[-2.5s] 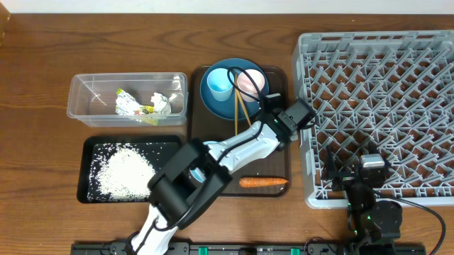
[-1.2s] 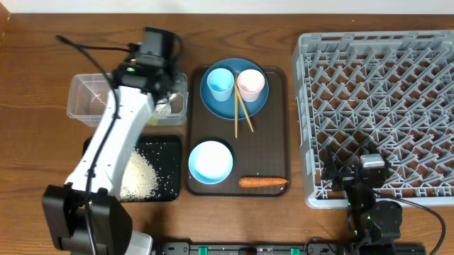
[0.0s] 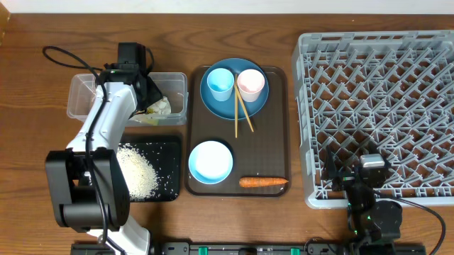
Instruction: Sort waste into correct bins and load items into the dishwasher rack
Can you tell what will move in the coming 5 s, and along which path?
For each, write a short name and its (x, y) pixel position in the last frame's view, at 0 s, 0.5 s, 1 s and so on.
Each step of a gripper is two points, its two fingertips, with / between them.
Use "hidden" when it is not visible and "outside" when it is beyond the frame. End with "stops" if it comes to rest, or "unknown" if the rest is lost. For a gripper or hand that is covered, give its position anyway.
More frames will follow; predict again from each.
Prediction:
robot's left gripper: (130, 108)/(150, 96) (141, 100)/(163, 84) (154, 166)/(176, 153) (183, 177)/(195, 174) (193, 171)/(218, 172) (228, 174)/(244, 192) (251, 188)/(258, 202) (257, 182)/(264, 203) (256, 181)/(265, 208) (250, 181)/(265, 214) (254, 185)/(262, 210)

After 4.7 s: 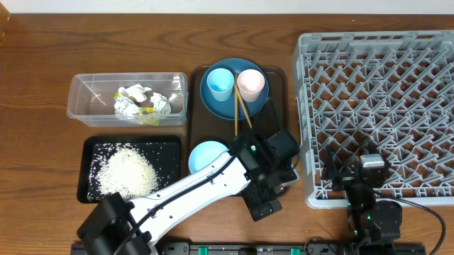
orange carrot: hidden hidden hidden hidden hidden hidden hidden hidden hidden (216, 147) (138, 163)
robot's left gripper: (250, 181)/(265, 214) (257, 186)/(261, 207) (255, 177)/(258, 197) (260, 175)/(261, 192) (256, 179)/(258, 193) (254, 179)/(255, 193) (255, 178)/(257, 192) (257, 180)/(258, 189) (262, 172)/(264, 181) (218, 148)/(225, 153) (142, 161)/(149, 157)

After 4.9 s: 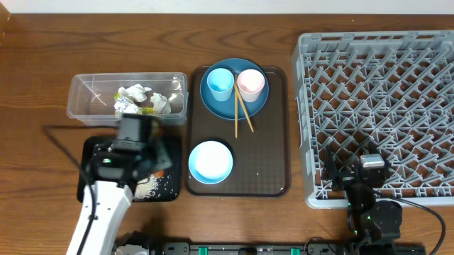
orange carrot: (139, 161) (133, 171) (148, 159) (145, 164) stops
robot's left gripper: (152, 159)/(159, 156) (134, 178)/(139, 172) (137, 169)/(143, 160) (140, 129)/(146, 122) (177, 116)/(185, 111) (208, 122)/(226, 119) (228, 119)/(241, 118) (231, 120)/(244, 120) (230, 123)/(243, 124) stops

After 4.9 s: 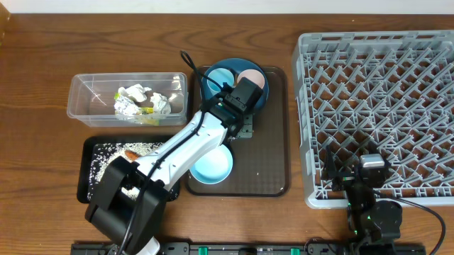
robot's left gripper: (229, 126)/(242, 127) (229, 126)/(242, 126) (218, 119)/(233, 118) (173, 91)/(205, 81) (171, 92)/(206, 81) (158, 86)/(194, 73) (85, 100)/(119, 76) stops
robot's right gripper: (327, 147)/(366, 143) (327, 147)/(366, 143) (327, 147)/(366, 143) (326, 147)/(366, 143) (324, 145)/(364, 135) (313, 112)/(347, 105) (265, 117)/(286, 112) (248, 115)/(261, 111) (236, 122)/(246, 117) (241, 119)/(251, 114) (244, 120)/(246, 120)

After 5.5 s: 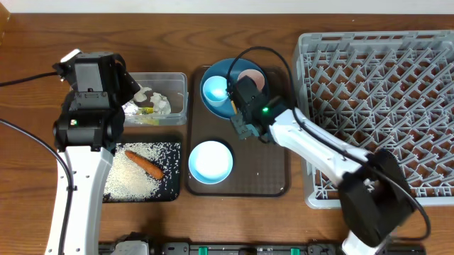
wooden chopstick: hidden (285, 90) (320, 95) (328, 102) (319, 103) (315, 107) stops
robot's right gripper: (246, 118)/(246, 118) (279, 113)/(279, 113) (340, 114)/(340, 114) (332, 118)/(332, 118) (321, 117)/(321, 117) (312, 116)/(326, 115) (309, 113)/(320, 112) (263, 114)/(274, 112) (236, 125)/(246, 121) (238, 126)/(246, 123) (235, 128)/(243, 125)

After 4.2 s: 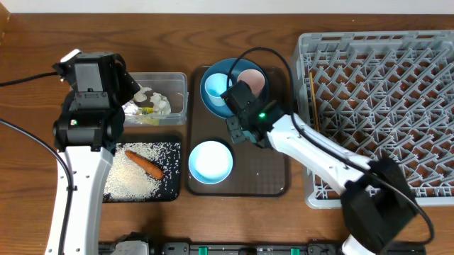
wooden chopstick: hidden hidden hidden hidden hidden hidden (240, 96) (269, 90) (313, 98) (319, 101) hidden
light blue cup: (219, 89) (219, 89) (219, 89) (219, 89) (217, 89) (214, 86) (214, 83) (227, 83) stops
robot's right gripper: (236, 126)/(247, 123) (237, 126)/(245, 124) (236, 128)/(243, 125) (238, 129)/(243, 128) (241, 128)/(241, 128) (243, 128)/(243, 128) (250, 121)/(250, 121) (273, 117)/(273, 117) (322, 126)/(322, 126) (321, 126)/(321, 126) (316, 130)/(320, 129)

